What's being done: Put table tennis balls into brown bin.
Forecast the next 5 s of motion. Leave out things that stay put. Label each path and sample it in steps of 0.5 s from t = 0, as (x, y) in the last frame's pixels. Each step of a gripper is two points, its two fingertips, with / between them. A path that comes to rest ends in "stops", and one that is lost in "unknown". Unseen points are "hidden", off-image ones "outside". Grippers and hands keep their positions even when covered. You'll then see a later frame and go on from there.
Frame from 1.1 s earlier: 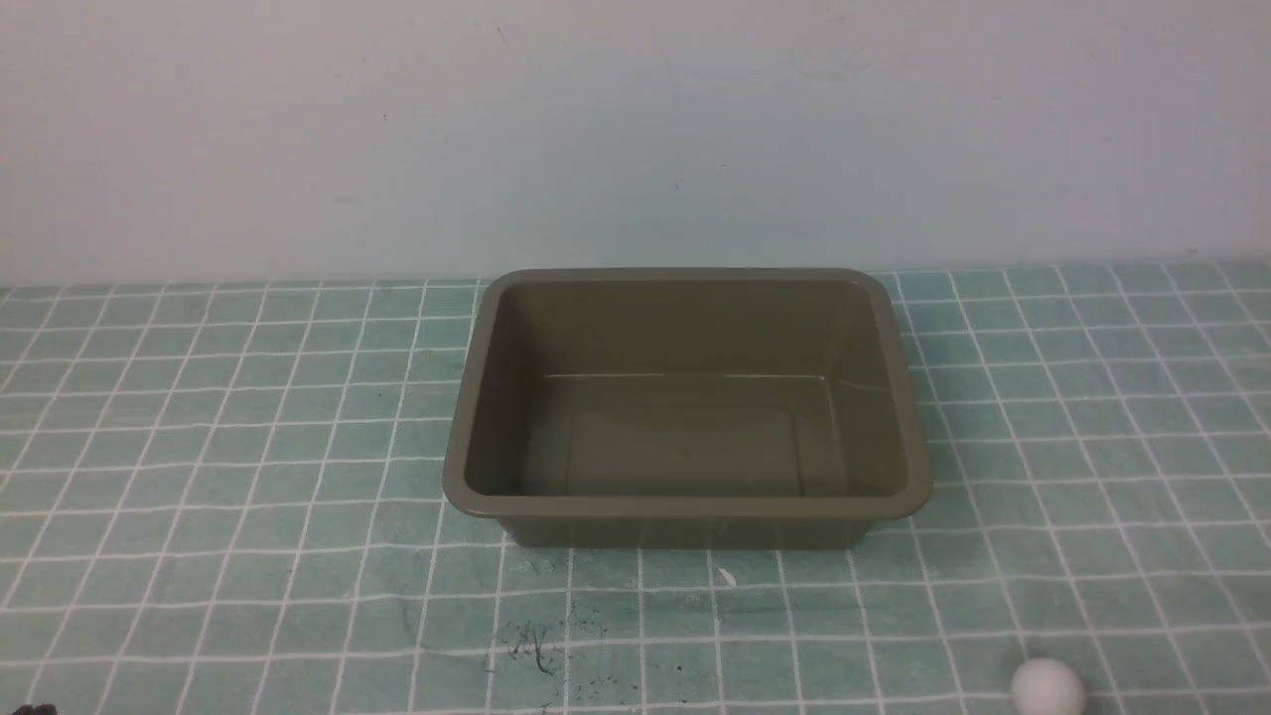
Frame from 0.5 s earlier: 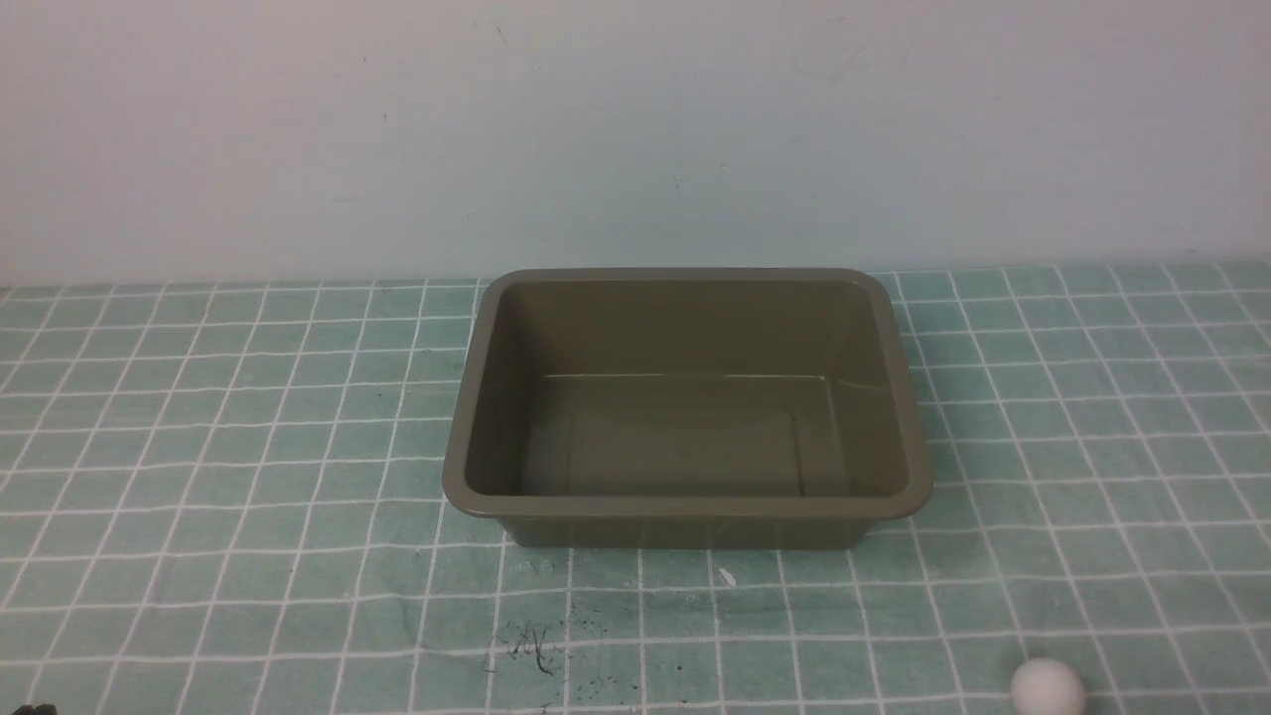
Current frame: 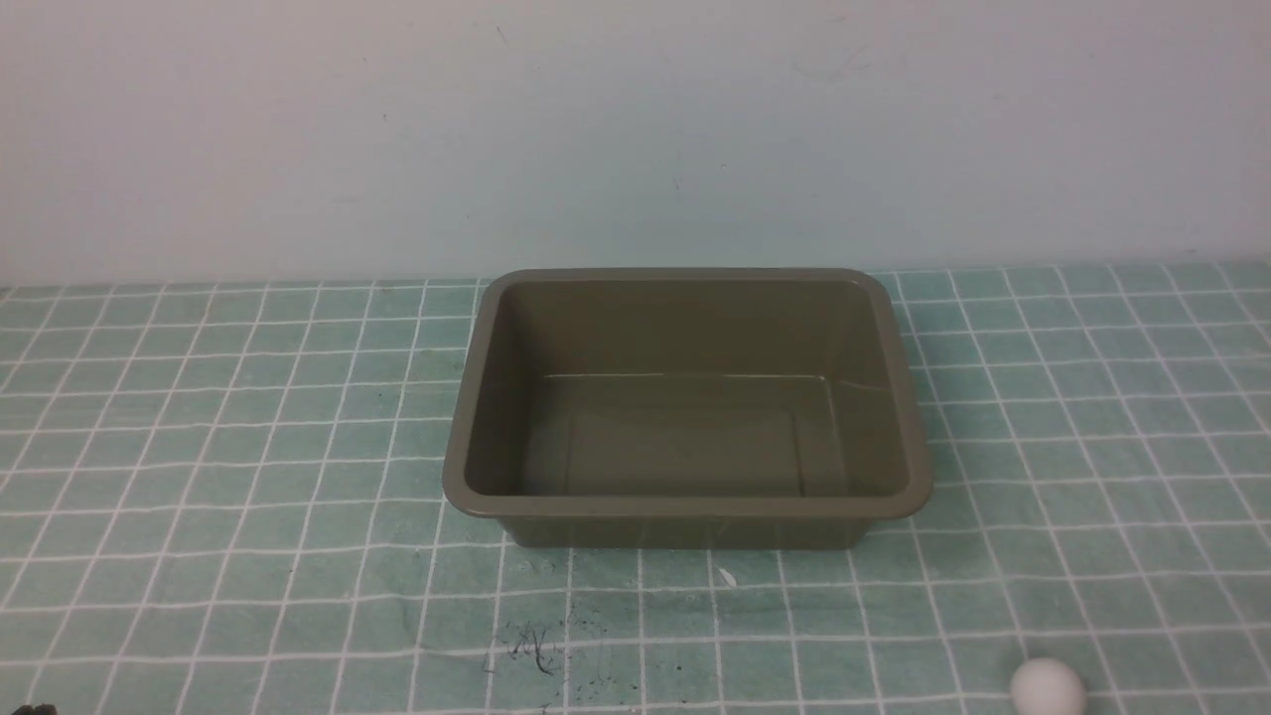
white table tennis ball: (1049, 691) (1049, 691) (1049, 691) (1049, 691) (924, 585) (800, 479) (730, 415) (707, 385) (726, 381) (745, 379) (761, 379)
black robot gripper: outside outside outside (1023, 659)/(1074, 663) (904, 525)/(952, 524) (784, 391)/(829, 384) outside outside outside outside outside

